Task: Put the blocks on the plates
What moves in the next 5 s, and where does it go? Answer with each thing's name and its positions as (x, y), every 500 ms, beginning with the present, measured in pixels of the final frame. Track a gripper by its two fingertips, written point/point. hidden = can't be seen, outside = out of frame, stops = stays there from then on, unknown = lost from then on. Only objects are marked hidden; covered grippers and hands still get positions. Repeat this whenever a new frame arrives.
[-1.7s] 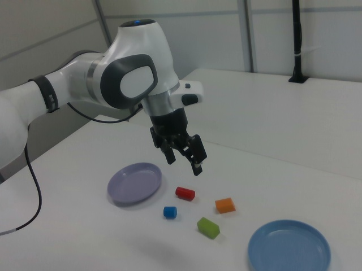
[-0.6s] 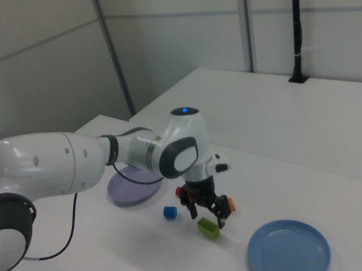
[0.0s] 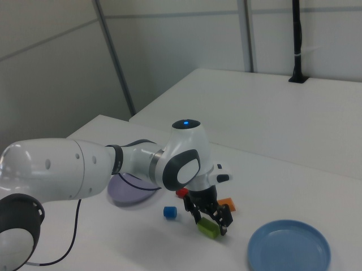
green block: (208, 228) (221, 221) (238, 220) (271, 242) (271, 248) stops
orange block: (225, 205) (225, 205) (225, 205) hidden (225, 205) (225, 206) (226, 206) (245, 215) (270, 226) (285, 234) (296, 240)
gripper: (224, 233)/(200, 224) (222, 230)/(206, 223) (257, 229)/(239, 219) (287, 248)/(269, 235) (280, 240)/(256, 222) (224, 208)/(214, 189) (226, 216)/(222, 203) (232, 210)/(229, 202) (271, 226)/(268, 216) (285, 246)/(281, 233) (280, 234)/(271, 206)

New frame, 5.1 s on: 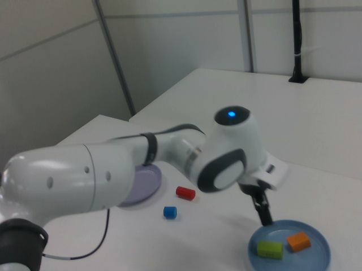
red cylinder block: (186, 193) (186, 193) (185, 193) (185, 193) (184, 193) (174, 182) (161, 169) (152, 171) (143, 177) (135, 183) (133, 184)
gripper: (267, 223)/(258, 196) (208, 197)/(196, 179) (203, 199)/(184, 189) (193, 196)/(173, 187) (195, 195)/(174, 187) (193, 193)/(179, 187) (179, 170)/(165, 164) (146, 173)/(132, 169) (143, 178)/(126, 174) (157, 180)/(136, 177) (175, 195)/(149, 196)

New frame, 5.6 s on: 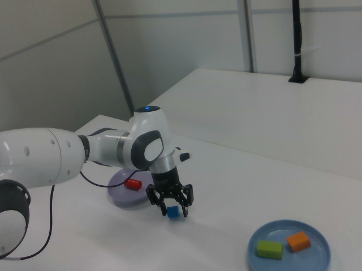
blue cylinder block: (173, 212) (180, 208) (180, 208) (180, 208) (170, 198) (157, 186) (147, 180) (142, 184) (137, 189) (134, 193) (134, 193)
gripper: (186, 215)/(166, 214) (181, 217)/(175, 216) (187, 214)/(168, 213) (186, 210)/(169, 205) (185, 210)/(177, 206) (182, 196)/(173, 193) (140, 181)/(131, 178) (142, 189)/(130, 187) (151, 174)/(131, 171) (177, 173)/(157, 168) (181, 163)/(162, 155)

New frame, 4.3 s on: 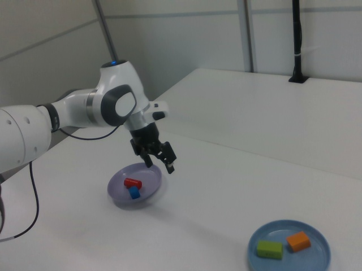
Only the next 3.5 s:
gripper: (169, 172)/(150, 166) (181, 164)/(161, 159) (186, 157)/(164, 147) (192, 156)/(170, 145) (190, 162)/(168, 150) (189, 161)/(166, 149) stops

